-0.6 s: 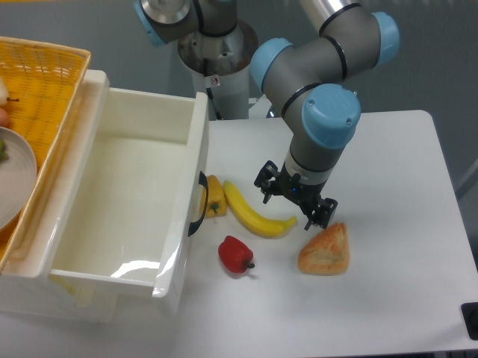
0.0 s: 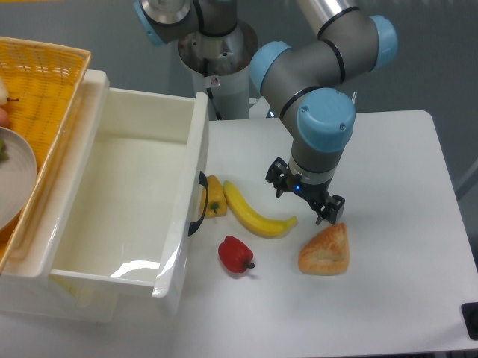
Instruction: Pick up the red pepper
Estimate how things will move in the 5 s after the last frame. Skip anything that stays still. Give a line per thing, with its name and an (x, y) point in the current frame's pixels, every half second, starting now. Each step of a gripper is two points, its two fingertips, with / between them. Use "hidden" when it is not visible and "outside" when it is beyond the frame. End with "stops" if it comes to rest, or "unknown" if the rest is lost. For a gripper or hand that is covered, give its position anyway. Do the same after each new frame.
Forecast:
gripper: (319, 220)/(282, 195) (320, 218)/(281, 198) (319, 214)/(277, 209) (318, 222)/(278, 229) (298, 230)/(262, 244) (278, 236)/(243, 253) (261, 246)/(226, 263) (259, 251)/(224, 268) (255, 252)/(220, 269) (253, 253)/(220, 268) (251, 254)/(222, 268)

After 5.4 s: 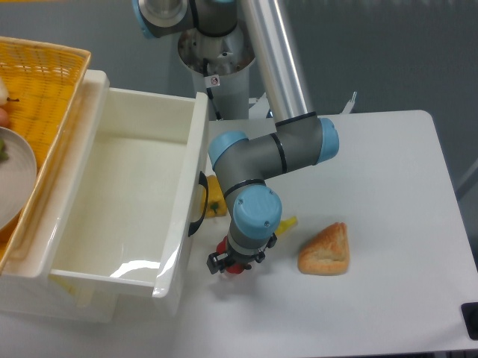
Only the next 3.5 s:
red pepper: (234, 255) (234, 255) (234, 255) (232, 256) (236, 257) (252, 254) (271, 244) (275, 239)
gripper: (253, 254)/(222, 268) (256, 253)/(223, 269) (252, 256)/(219, 271) (249, 257)/(221, 269) (249, 261)/(230, 269) (265, 257)/(243, 263) (288, 251)/(265, 248) (286, 250)/(266, 238)

